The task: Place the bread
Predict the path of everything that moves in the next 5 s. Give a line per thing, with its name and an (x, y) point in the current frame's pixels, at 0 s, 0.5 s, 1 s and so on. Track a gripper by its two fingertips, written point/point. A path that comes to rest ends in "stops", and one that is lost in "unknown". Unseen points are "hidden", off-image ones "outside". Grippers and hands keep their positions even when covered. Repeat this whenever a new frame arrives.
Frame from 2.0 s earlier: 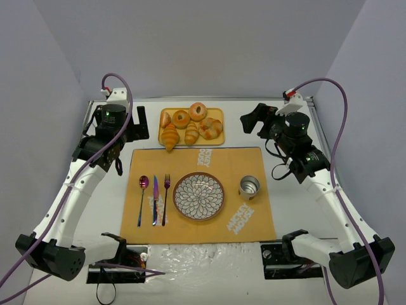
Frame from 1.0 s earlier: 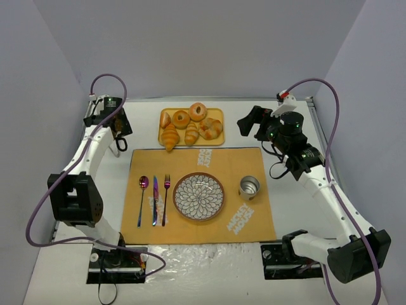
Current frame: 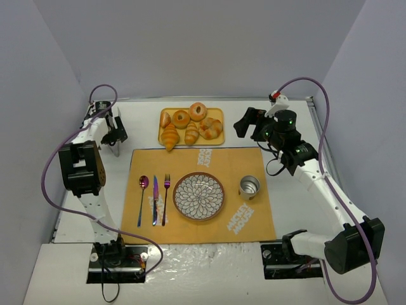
metal tongs: (110, 132) (110, 132) (110, 132) (110, 132) (110, 132) (111, 132) (111, 129) (113, 120) (117, 114) (134, 121) (157, 133)
robot's left gripper: (103, 148)/(121, 142) (104, 146)/(122, 140) (105, 147)/(123, 141) (105, 144)/(123, 137) (107, 143)/(123, 137) (113, 141)/(121, 138) (114, 143)/(120, 140) (111, 133)/(120, 129) (114, 127)/(124, 124) (127, 129)/(137, 128) (150, 142)/(161, 142)

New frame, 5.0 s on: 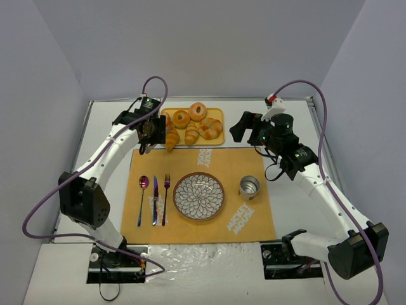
metal tongs: (157, 133) (163, 137) (165, 139) (166, 140) (167, 140) (167, 140) (168, 141) (168, 143) (170, 150) (171, 158) (179, 176)
large striped croissant: (170, 137) (170, 137) (171, 137) (171, 137) (171, 137) (171, 136) hidden hidden hidden (181, 149) (194, 165)
robot's left gripper: (150, 142)/(160, 142) (155, 143)/(165, 144) (157, 146)/(167, 147) (157, 147)/(167, 148) (158, 147)/(168, 149) (159, 147)/(169, 148) (160, 149)/(169, 150) (162, 148)/(167, 149) (159, 144)/(165, 145) (162, 154)/(168, 156) (168, 179)/(174, 182)

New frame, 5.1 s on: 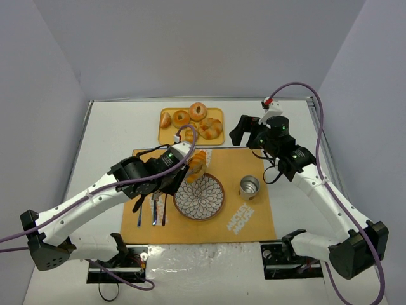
metal tongs: (180, 179) (183, 193) (184, 200) (184, 201) (182, 203) (178, 198) (166, 170) (134, 125) (117, 118) (115, 126) (114, 135)
large striped croissant: (196, 167) (200, 182) (202, 188) (202, 190) stops
robot's left gripper: (169, 181)/(175, 185) (175, 197)/(180, 201) (177, 202)/(181, 205) (174, 204)/(180, 208) (171, 203)/(179, 209) (168, 199)/(178, 206) (153, 165)/(165, 168) (124, 129)/(135, 128) (111, 133)/(120, 130) (113, 137)/(121, 135) (111, 144)/(123, 141)

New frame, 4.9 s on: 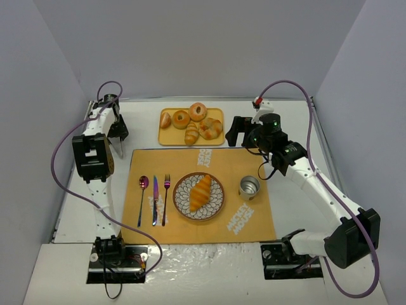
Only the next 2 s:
robot's left gripper: (112, 143)/(122, 140) (111, 145)/(125, 140) (108, 138)/(123, 133) (118, 113)/(136, 109) (146, 125)/(166, 127)

